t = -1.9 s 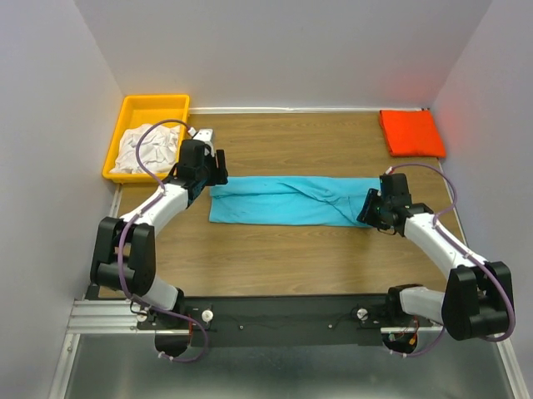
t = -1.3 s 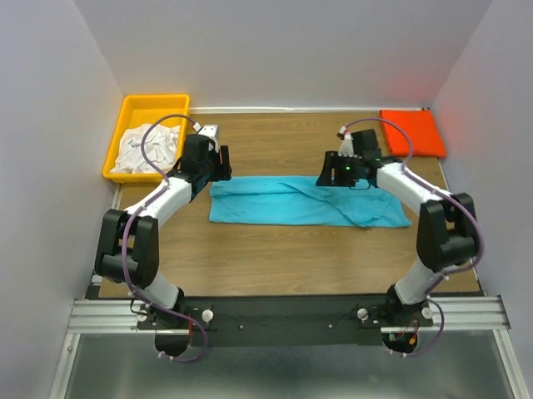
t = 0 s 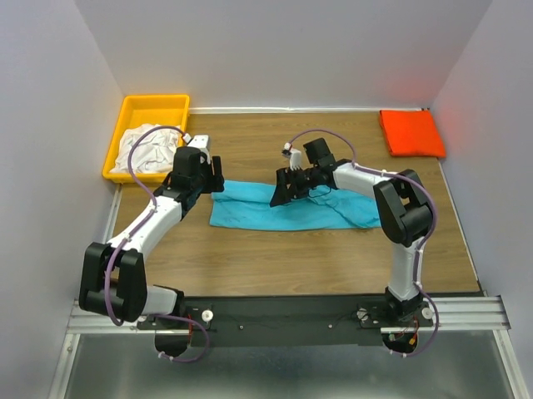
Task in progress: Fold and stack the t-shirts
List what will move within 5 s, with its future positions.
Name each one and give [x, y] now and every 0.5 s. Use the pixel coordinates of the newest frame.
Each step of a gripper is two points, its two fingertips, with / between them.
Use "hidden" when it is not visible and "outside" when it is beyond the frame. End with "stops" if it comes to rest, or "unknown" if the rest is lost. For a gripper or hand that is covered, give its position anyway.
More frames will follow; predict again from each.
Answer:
robot's left gripper: [206, 179]/[223, 179] [208, 181]/[225, 181] [213, 186]/[230, 186] [223, 193]/[239, 193] [221, 193]/[237, 192] [221, 193]/[237, 192] [221, 193]/[237, 192] [220, 192]/[236, 191] [220, 191]/[236, 190] [219, 190]/[235, 189] [210, 176]/[229, 175]
robot's right gripper: [270, 205]/[282, 201] [269, 211]/[280, 207] [271, 219]/[282, 215] [320, 172]/[340, 174] [390, 177]/[402, 186] [389, 183]/[395, 188] [388, 184]/[390, 186] [401, 173]/[401, 173] [398, 171]/[398, 171] [399, 166]/[403, 170] [355, 168]/[369, 175]

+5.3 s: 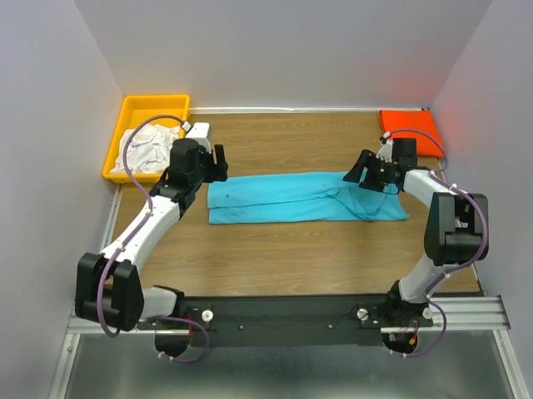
turquoise t-shirt: [309, 196] [309, 196] [309, 196] [304, 198] [295, 199] [274, 202] stops
robot's left gripper: [207, 164]/[227, 165] [212, 176]/[230, 178] [217, 179]/[235, 181] [224, 185]/[241, 186] [203, 200]/[221, 198] [196, 180]/[215, 178] [199, 167]/[224, 170] [239, 188]/[261, 192] [287, 206]/[305, 206] [294, 209]/[305, 208] [296, 212]/[303, 212]
robot's right gripper: [344, 179]/[358, 185] [329, 187]/[342, 191] [319, 209]/[330, 213] [334, 190]/[349, 192] [345, 187]/[361, 191] [345, 198]/[353, 201] [353, 202]/[360, 205] [369, 218]/[371, 220] [358, 222]/[363, 226] [351, 218]/[356, 222] [350, 219]/[355, 223]

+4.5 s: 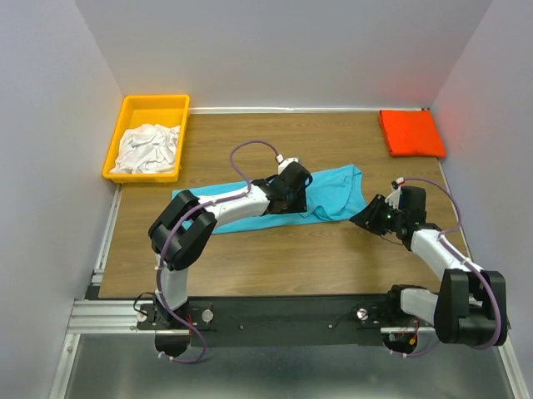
robot's left gripper: [294, 209]/[305, 208] [296, 212]/[303, 212] [300, 215]/[306, 215] [305, 215]/[305, 215] [304, 215]/[304, 215] [302, 212]/[302, 212] [298, 208]/[298, 208] [295, 209]/[295, 209] [293, 210]/[293, 210] [295, 199]/[295, 199] [295, 193]/[295, 193]
robot's right gripper: [351, 218]/[356, 222] [350, 219]/[355, 223] [350, 219]/[354, 222] [349, 219]/[353, 222] [344, 216]/[349, 221] [340, 215]/[344, 220] [342, 216]/[342, 216] [343, 220]/[343, 220] [343, 222]/[343, 222] [346, 199]/[346, 199] [347, 194]/[347, 194]

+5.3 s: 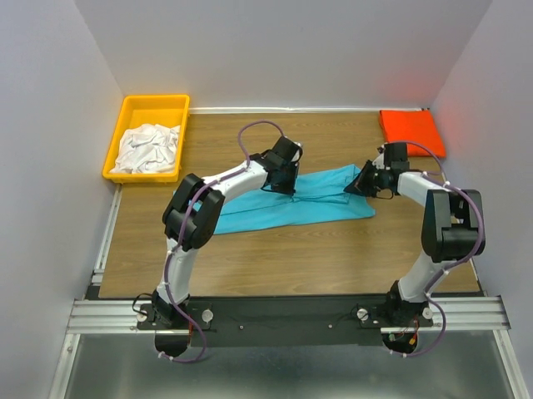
robot's left gripper: [292, 194]/[292, 194] [284, 188]/[297, 189] [260, 183]/[275, 184] [243, 196]/[258, 196] [239, 198]/[254, 199] [237, 201]/[252, 202] [230, 200]/[245, 200] [225, 206]/[240, 206] [224, 204]/[239, 204] [224, 202]/[239, 203] [222, 199]/[237, 200]
robot's right gripper: [345, 190]/[345, 190] [342, 183]/[347, 186] [315, 193]/[317, 194] [309, 206]/[311, 206] [311, 189]/[313, 189] [310, 175]/[313, 176] [308, 188]/[310, 188] [298, 185]/[300, 185] [304, 182]/[309, 183] [331, 201]/[334, 204] [332, 192]/[336, 195]

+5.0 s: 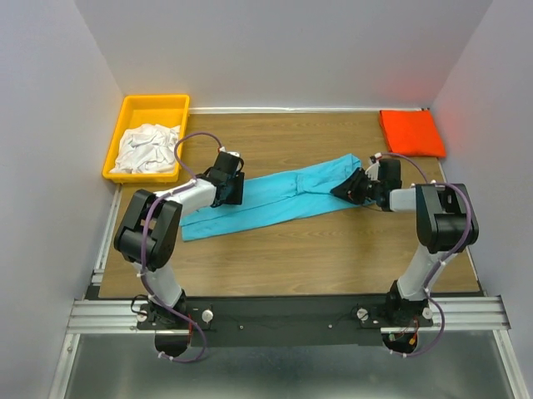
turquoise t-shirt: [276, 199] [275, 197] [296, 196] [299, 195] [299, 195] [299, 195] [299, 195] [299, 196] stops
robot's left gripper: [223, 199]/[238, 200] [241, 220]/[255, 221] [280, 248]/[293, 247] [256, 213]/[278, 211] [232, 228]/[257, 230] [233, 232]/[257, 236] [236, 237]/[259, 241] [241, 249]/[262, 255] [253, 265]/[262, 268] [258, 273]/[267, 276] [262, 277]/[262, 277]
robot's right gripper: [332, 191]/[335, 194] [325, 157]/[328, 160] [316, 136]/[319, 140] [325, 143]/[334, 148] [304, 254]/[318, 256] [303, 265]/[312, 267] [308, 270]/[316, 272] [312, 277]/[312, 277] [312, 278]/[312, 278] stops

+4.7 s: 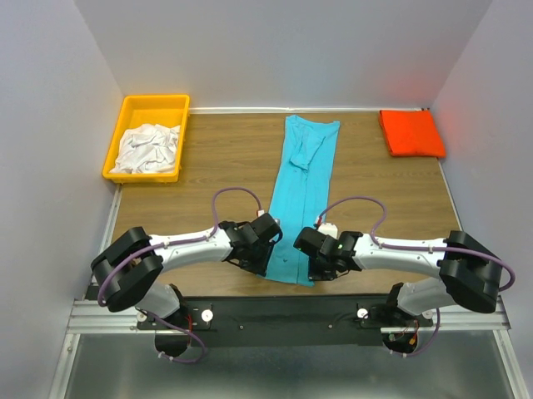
turquoise t-shirt: [301, 199] [303, 198] [305, 180] [306, 171] [305, 170] [305, 169] [305, 169] [305, 169] [303, 169] [298, 179] [297, 181]
robot's left gripper: [260, 273]/[265, 275] [263, 275]/[263, 275] [279, 194]/[279, 194] [279, 167]/[279, 167] [278, 171]/[278, 171] [277, 164]/[277, 164] [267, 167]/[281, 169] [280, 180]/[280, 180] [281, 200]/[281, 200] [277, 220]/[277, 220] [286, 210]/[286, 210]
robot's right gripper: [312, 278]/[312, 278] [317, 280]/[317, 280] [331, 207]/[331, 207] [336, 175]/[336, 175] [334, 175]/[334, 175] [334, 170]/[334, 170] [336, 169]/[341, 170] [306, 170]/[307, 170] [300, 180]/[300, 180] [316, 150]/[318, 150] [312, 203]/[315, 205]

